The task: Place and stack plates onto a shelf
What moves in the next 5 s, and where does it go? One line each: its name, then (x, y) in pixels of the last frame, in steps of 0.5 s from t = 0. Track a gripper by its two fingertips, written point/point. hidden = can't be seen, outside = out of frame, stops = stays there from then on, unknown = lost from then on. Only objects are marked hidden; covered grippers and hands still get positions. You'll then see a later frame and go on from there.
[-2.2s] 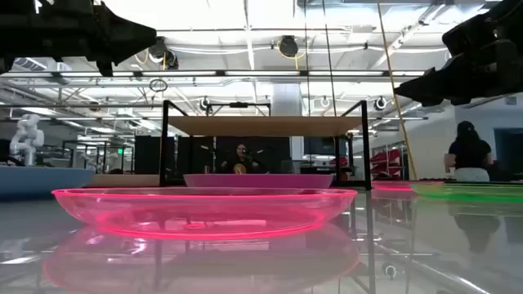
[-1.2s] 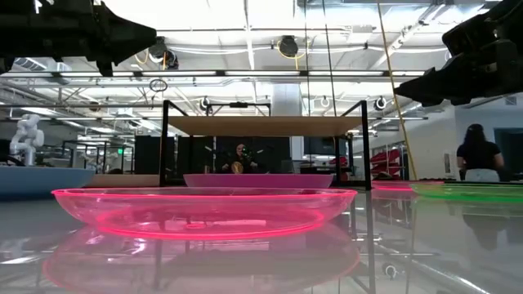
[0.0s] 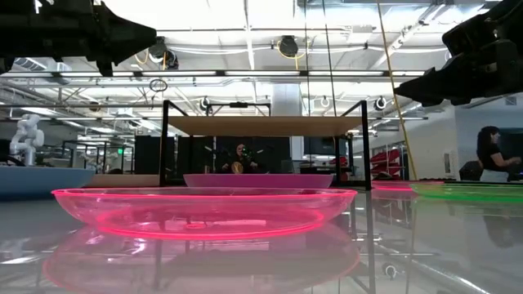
translucent pink plate: (405, 185) (405, 185) (405, 185) (405, 185) (405, 185) (405, 185) (405, 185) (405, 185) (405, 185) (405, 185) (402, 157)
robot's right gripper: (404, 95)/(397, 97) (404, 95)/(397, 97) (404, 92)/(396, 95) (401, 72)/(394, 80) (399, 44)/(393, 53) (388, 4)/(385, 13) (348, 38)/(348, 42) (411, 143)/(413, 140) (413, 172)/(415, 165) (416, 181)/(417, 175) (414, 173)/(414, 173)

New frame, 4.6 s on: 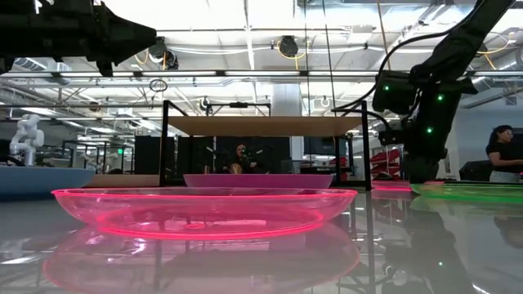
translucent pink plate: (405, 185) (402, 150) (391, 121) (351, 116) (312, 110) (305, 114) stops
robot's left gripper: (157, 39)/(157, 32) (157, 39)/(157, 32) (157, 39)/(157, 32) (157, 39)/(157, 32) (157, 39)/(157, 32) (157, 39)/(157, 32) (157, 39)/(157, 32) (157, 39)/(156, 31) (157, 40)/(157, 32) (155, 28)/(154, 20) (154, 21)/(154, 13)
robot's right gripper: (416, 180)/(417, 177) (410, 165)/(410, 165) (366, 81)/(366, 81) (307, 58)/(307, 58) (295, 99)/(295, 99) (291, 92)/(293, 91) (293, 22)/(294, 25) (298, 39)/(298, 42) (301, 50)/(301, 52) stops

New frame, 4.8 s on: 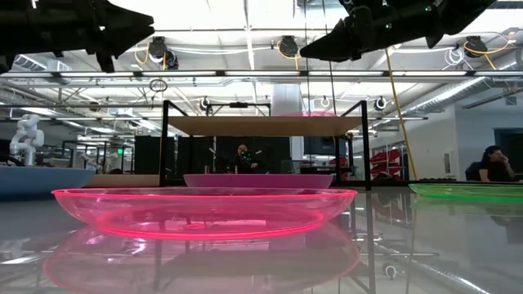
translucent pink plate: (204, 212) (204, 212) (204, 212) (204, 212) (205, 212) (205, 214) (217, 185) (266, 64) (295, 54) (307, 85) (306, 107)
robot's left gripper: (155, 28)/(154, 19) (171, 3)/outside (163, 78)/(160, 69) (173, 159)/(171, 139) (163, 194)/(160, 164) (176, 210)/(177, 178) (187, 207)/(187, 206) (254, 67)/(254, 67) (264, 53)/(264, 53) (284, 90)/(284, 89) (282, 107)/(283, 106)
robot's right gripper: (302, 52)/(301, 54) (302, 53)/(302, 55) (302, 53)/(302, 56) (301, 51)/(301, 54) (301, 51)/(301, 54) (300, 40)/(300, 43) outside outside outside outside outside

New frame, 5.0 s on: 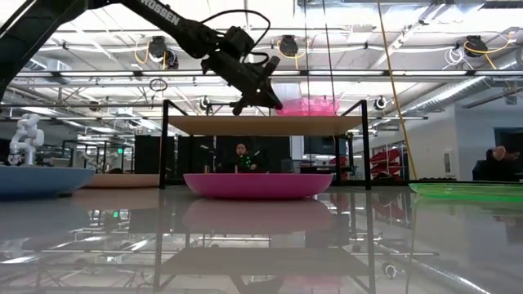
translucent green plate: (472, 192) (472, 192) (472, 192) (472, 192) (472, 192) (472, 192) (472, 192) (470, 192) (440, 179) (406, 133) (333, 65)
robot's left gripper: (282, 107)/(283, 106) (280, 109)/(285, 104) (269, 68)/(274, 61) (238, 5)/outside (201, 50)/(202, 39) (200, 45)/(200, 34) (198, 31)/(195, 18) (198, 32)/(195, 18) (198, 33)/(195, 20) stops
robot's right gripper: outside outside outside outside outside (387, 119)/(383, 123) (433, 166)/(431, 163) (450, 192)/(449, 187) (454, 181)/(454, 180) (372, 64)/(372, 64) (315, 20)/(315, 20)

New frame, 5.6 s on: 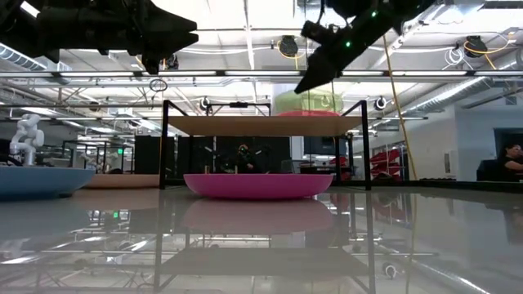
translucent green plate: (308, 103) (308, 107) (308, 112) stops
translucent orange plate: hidden hidden hidden hidden hidden hidden hidden hidden hidden (193, 38) (285, 33)
robot's left gripper: (198, 37)/(196, 26) (199, 39)/(197, 28) (198, 55)/(198, 45) (207, 15)/(205, 3) (97, 70)/(83, 53) outside outside outside outside (198, 50)/(197, 49) (261, 41)/(261, 41)
robot's right gripper: (298, 90)/(298, 90) (298, 95)/(300, 94) (290, 41)/(295, 42) outside outside outside outside outside outside outside outside

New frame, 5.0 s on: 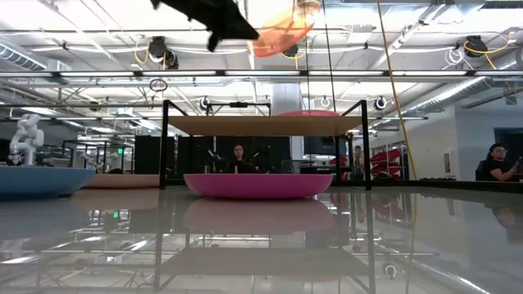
translucent orange plate: (283, 30) (303, 74) (303, 104) (307, 114) stops
opaque magenta plate: (258, 185) (258, 185) (258, 185) (258, 185) (258, 185) (258, 185) (269, 182) (281, 178) (262, 97) (243, 51) (229, 87)
robot's left gripper: (259, 37)/(259, 37) (283, 77)/(283, 77) (277, 94)/(280, 91) (261, 25)/(264, 19) outside outside (190, 31)/(187, 20) (190, 31)/(187, 20) (189, 17)/(186, 5) outside (183, 6)/outside
robot's right gripper: outside outside outside outside outside (312, 71)/(305, 70) (327, 194)/(314, 183) (312, 190)/(311, 189) (250, 36)/(250, 36) (238, 45)/(238, 45) (222, 92)/(222, 92)

